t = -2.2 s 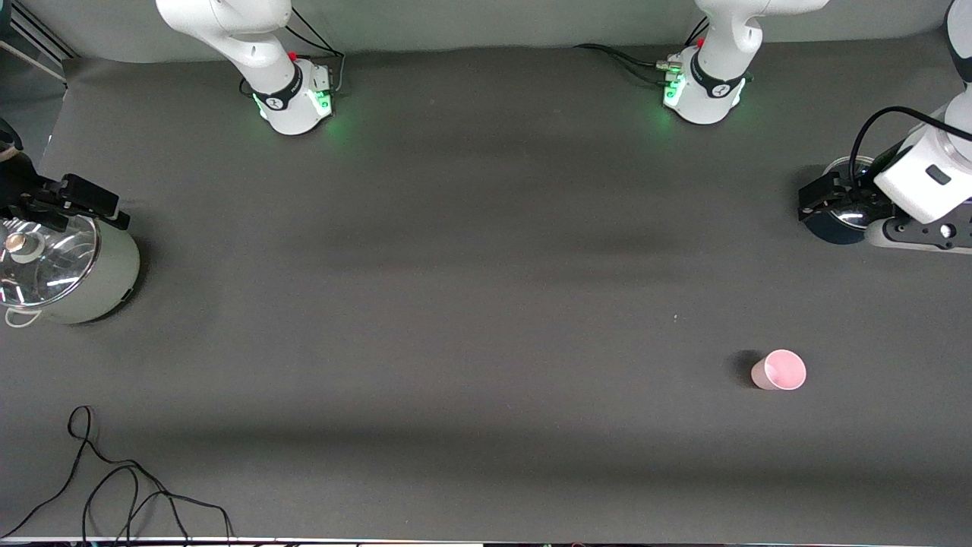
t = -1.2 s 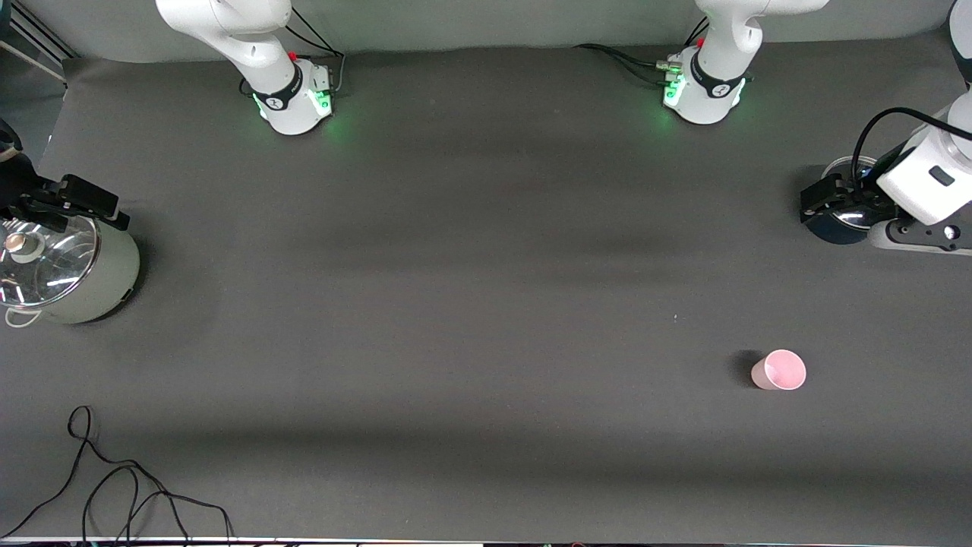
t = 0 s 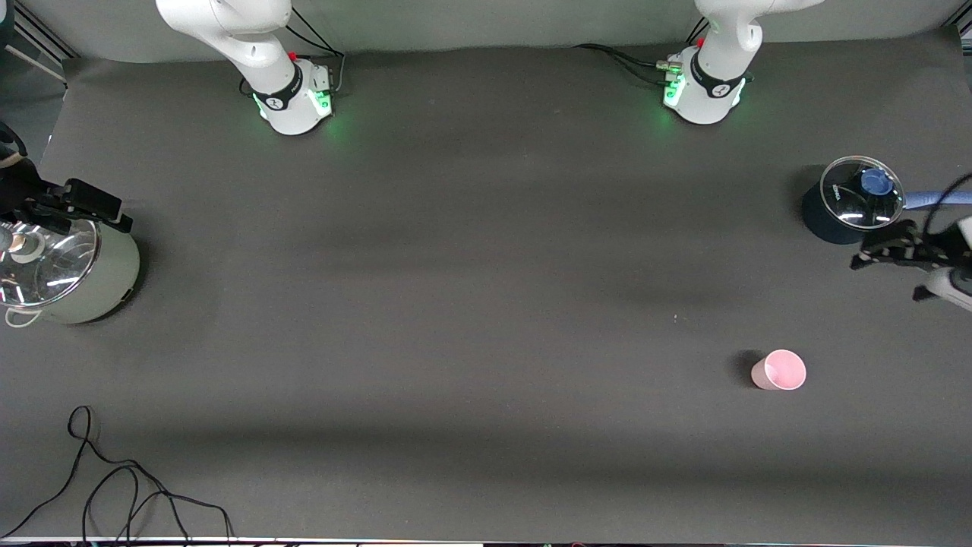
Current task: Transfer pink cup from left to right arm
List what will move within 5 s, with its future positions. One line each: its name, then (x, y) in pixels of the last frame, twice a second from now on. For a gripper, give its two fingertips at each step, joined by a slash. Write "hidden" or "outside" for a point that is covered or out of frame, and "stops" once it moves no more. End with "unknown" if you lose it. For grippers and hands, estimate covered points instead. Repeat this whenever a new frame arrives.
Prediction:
pink cup: (779, 369) (779, 369) (779, 369) (779, 369) (779, 369) (779, 369) (779, 369) (779, 369) (781, 373) (795, 386) (791, 396)
robot's left gripper: (853, 264)/(911, 293) (887, 301)/(923, 345) (868, 318)/(890, 364) (828, 331)/(847, 375) (802, 336)/(821, 377) (792, 341)/(812, 381) (779, 347)/(799, 387) (765, 357)/(786, 397) (758, 367)/(774, 397) (767, 373)/(782, 401) (777, 385)/(792, 417)

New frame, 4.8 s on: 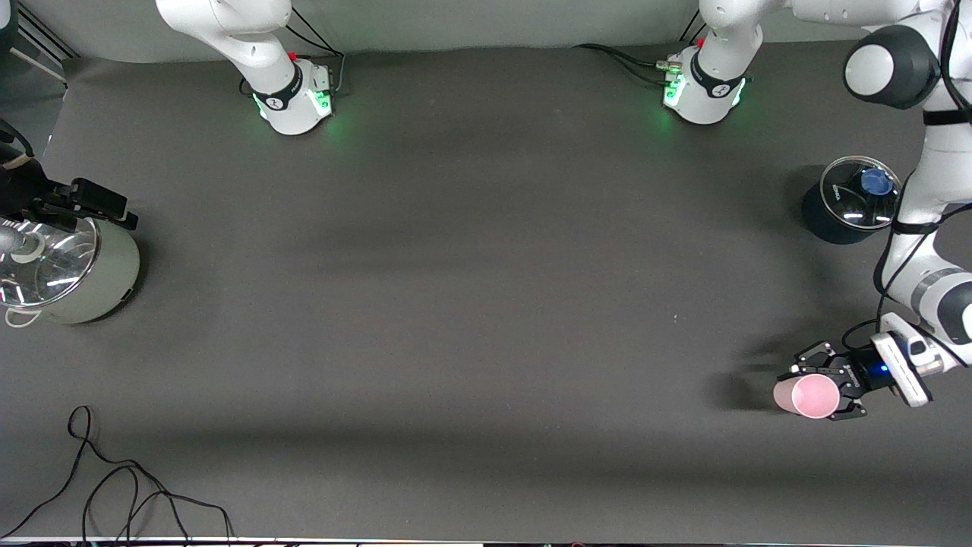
pink cup: (808, 395) (768, 396) (695, 359) (602, 302) (550, 271) (533, 260) (515, 249) (508, 246) stops
robot's left gripper: (779, 381)/(795, 412) (750, 384)/(765, 418) (667, 345)/(690, 377) (567, 287)/(594, 315) (501, 243)/(529, 271) (488, 238)/(516, 266) stops
robot's right gripper: (77, 226)/(133, 224) (79, 229)/(134, 228) (87, 237)/(142, 236) (92, 236)/(145, 234) (174, 216)/(218, 226) (281, 223)/(321, 251) (385, 216)/(430, 243) (421, 215)/(473, 231) (454, 230)/(507, 244) (475, 243)/(495, 249) (483, 248)/(489, 250)

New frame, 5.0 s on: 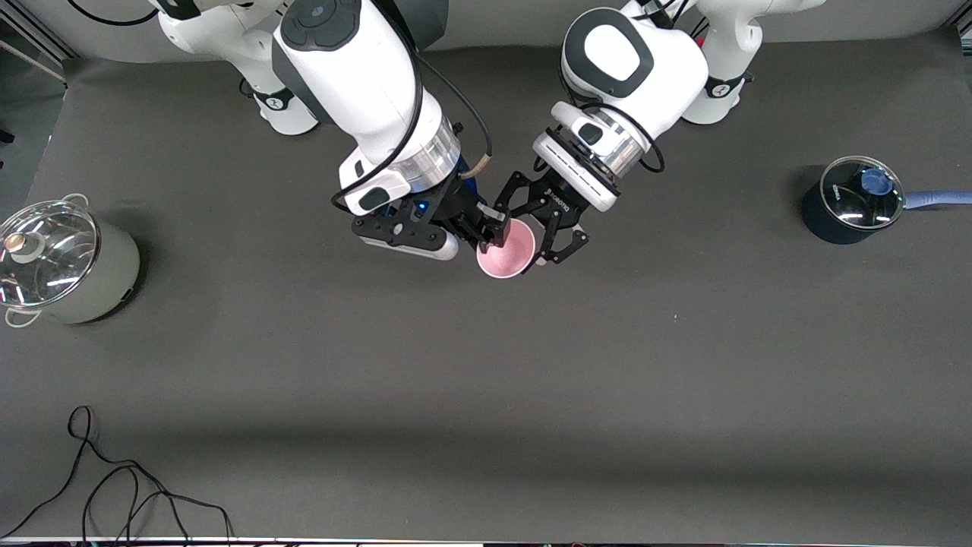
pink cup: (506, 248) (480, 255) (455, 262) (307, 245) (225, 286) (244, 311) (273, 310) stops
robot's left gripper: (490, 243)/(519, 271) (489, 239)/(527, 275) (493, 240)/(538, 280) (574, 300)/(623, 340) (677, 318)/(712, 369) (760, 267)/(780, 320) (819, 228)/(858, 269) (815, 223)/(872, 253) (827, 239)/(891, 249) (815, 244)/(881, 251) (820, 238)/(885, 241)
robot's right gripper: (483, 248)/(489, 250) (473, 258)/(476, 259) (444, 263)/(447, 264) (282, 251)/(285, 252) (201, 289)/(204, 289) (229, 316)/(231, 315) (257, 313)/(260, 313) (263, 317)/(265, 317) (252, 319)/(274, 318) (209, 299)/(253, 296) (126, 247)/(179, 246)

